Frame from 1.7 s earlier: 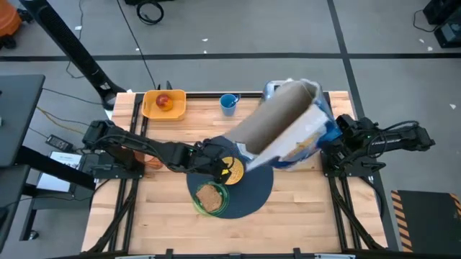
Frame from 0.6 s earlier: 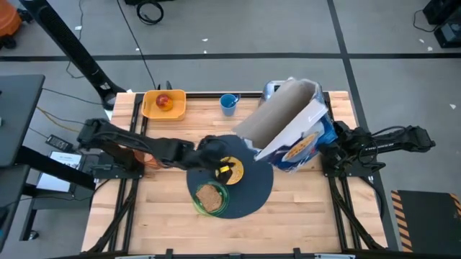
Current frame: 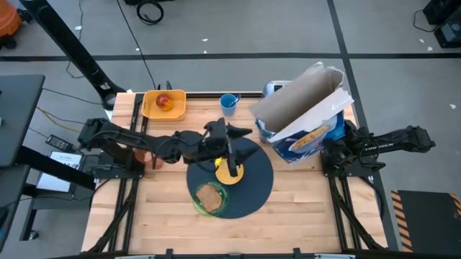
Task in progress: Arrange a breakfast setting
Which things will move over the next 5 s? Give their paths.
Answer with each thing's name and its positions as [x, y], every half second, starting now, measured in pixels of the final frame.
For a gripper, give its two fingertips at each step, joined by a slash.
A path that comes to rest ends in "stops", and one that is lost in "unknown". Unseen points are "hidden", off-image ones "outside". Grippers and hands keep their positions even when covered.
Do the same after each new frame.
blue cereal box: [302, 121] [301, 116] [300, 112] [293, 110] [285, 109] [277, 108] [271, 108] [264, 109] [255, 111] [240, 118] [226, 124]
robot's left gripper: [253, 130]/[258, 147] [260, 120]/[266, 136] [264, 124]/[267, 142] [265, 125]/[266, 143] [264, 120]/[265, 138] [262, 116]/[263, 123] [260, 118]/[260, 118] [241, 114]/[241, 114] [236, 112]/[236, 112] [222, 116]/[222, 116] [211, 123]/[211, 123]
robot's right gripper: [323, 137]/[312, 123] [321, 136]/[313, 121] [320, 131]/[313, 117] [317, 130]/[311, 115] [312, 129]/[307, 114] [305, 127]/[300, 112] [301, 130]/[295, 114] [290, 138]/[286, 121] [291, 133]/[290, 116] [290, 124]/[291, 107] [263, 124]/[267, 106]

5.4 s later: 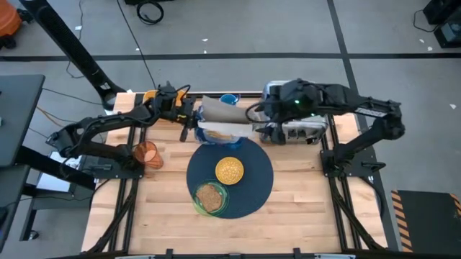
blue cereal box: [224, 125] [224, 125] [222, 126] [220, 126] [220, 126] [221, 126] [221, 125] [228, 123] [237, 118] [235, 119] [224, 116]
robot's left gripper: [210, 125]/[210, 125] [211, 123]/[211, 124] [211, 121]/[210, 126] [206, 115]/[205, 124] [206, 116]/[206, 126] [207, 116]/[206, 126] [205, 112]/[205, 122] [200, 97]/[202, 111] [193, 94]/[197, 106] [185, 99]/[189, 111] [186, 101]/[190, 113]
robot's right gripper: [254, 131]/[254, 112] [262, 139]/[256, 122] [262, 136]/[256, 119] [260, 124]/[254, 106] [237, 119]/[236, 104] [228, 120]/[229, 111] [229, 118]/[229, 117] [241, 117]/[241, 117] [245, 110]/[245, 110] [243, 111]/[243, 111] [234, 110]/[234, 110]

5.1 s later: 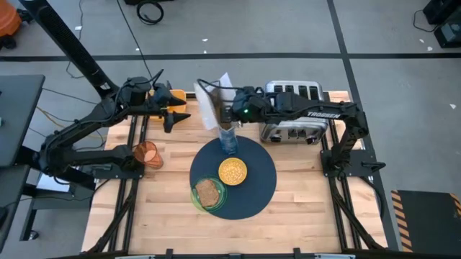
blue cereal box: [221, 116] [210, 114] stops
robot's left gripper: [187, 103]/[190, 115] [182, 111]/[186, 123] [176, 121]/[180, 132] [179, 124]/[181, 135] [182, 102]/[189, 108] [193, 106]/[202, 108] [188, 113]/[198, 113] [189, 113]/[198, 113] [187, 109]/[197, 112] [187, 110]/[195, 116] [192, 131]/[203, 141]
robot's right gripper: [229, 111]/[229, 111] [216, 110]/[217, 110] [207, 110]/[212, 110] [208, 101]/[216, 100] [208, 105]/[216, 102] [208, 110]/[216, 106] [203, 116]/[209, 109] [198, 125]/[202, 119] [200, 122]/[205, 116] [208, 119]/[213, 111] [212, 114]/[218, 107]

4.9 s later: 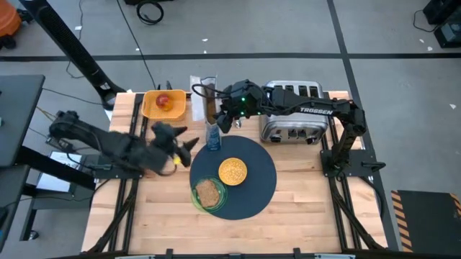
blue cereal box: [208, 113] [208, 112] [209, 112] [210, 112] [211, 112] [208, 115] [204, 118] [202, 119] [201, 121] stops
robot's left gripper: [189, 128]/[199, 137] [202, 129]/[215, 137] [208, 124]/[222, 129] [207, 119]/[219, 122] [204, 121]/[207, 122] [197, 127]/[198, 128] [191, 131]/[192, 132] [189, 131]/[190, 133] [185, 131]/[188, 134] [183, 127]/[189, 135] [183, 122]/[188, 130]
robot's right gripper: [212, 116]/[217, 108] [212, 113]/[218, 107] [211, 117]/[216, 111] [212, 117]/[217, 110] [228, 109]/[231, 100] [248, 117]/[250, 102] [228, 119]/[229, 103] [218, 117]/[216, 104] [215, 120]/[212, 111] stops

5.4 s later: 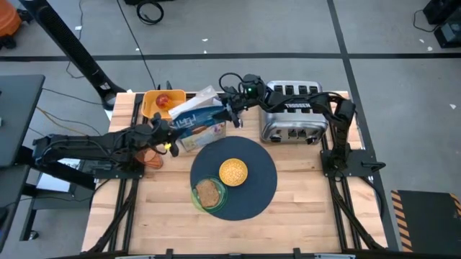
blue cereal box: [199, 122] [197, 107] [186, 92] [179, 87] [170, 80] [164, 73] [164, 71] [167, 71] stops
robot's left gripper: [186, 126]/[187, 128] [184, 114]/[184, 114] [171, 96]/[171, 96] [164, 92]/[164, 92] [152, 83]/[152, 83] [145, 81]/[145, 82] [148, 83]/[148, 83] [149, 82]/[149, 82] [152, 83]/[152, 83] [152, 81]/[152, 81] [155, 80]/[155, 83]
robot's right gripper: [211, 117]/[209, 109] [224, 103]/[223, 93] [258, 105]/[257, 95] [240, 123]/[240, 113] [213, 121]/[212, 104] [206, 111]/[202, 92] [214, 104]/[207, 84] [213, 102]/[208, 83] [217, 100]/[211, 79] [217, 97]/[213, 76] [216, 95]/[213, 78]

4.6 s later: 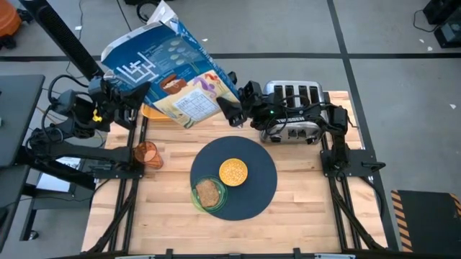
blue cereal box: [170, 72] [169, 73] [177, 69] [216, 81] [256, 92] [278, 115] [290, 127] [282, 134] [279, 143] [276, 143] [273, 144]
robot's left gripper: [153, 81]/[153, 81] [156, 80]/[156, 84] [145, 78]/[145, 89] [156, 93]/[158, 104] [191, 103]/[194, 113] [212, 112]/[217, 121] [220, 120]/[225, 129] [225, 136]/[230, 145] [217, 146]/[223, 154] [214, 148]/[220, 155] [217, 158]/[223, 165]
robot's right gripper: [216, 96]/[212, 77] [216, 95]/[213, 78] [226, 90]/[222, 73] [253, 92]/[249, 75] [296, 108]/[289, 92] [316, 125]/[307, 110] [329, 132]/[320, 117] [318, 139]/[308, 126] [312, 145]/[304, 132] [307, 147]/[300, 134] [301, 146]/[296, 133]

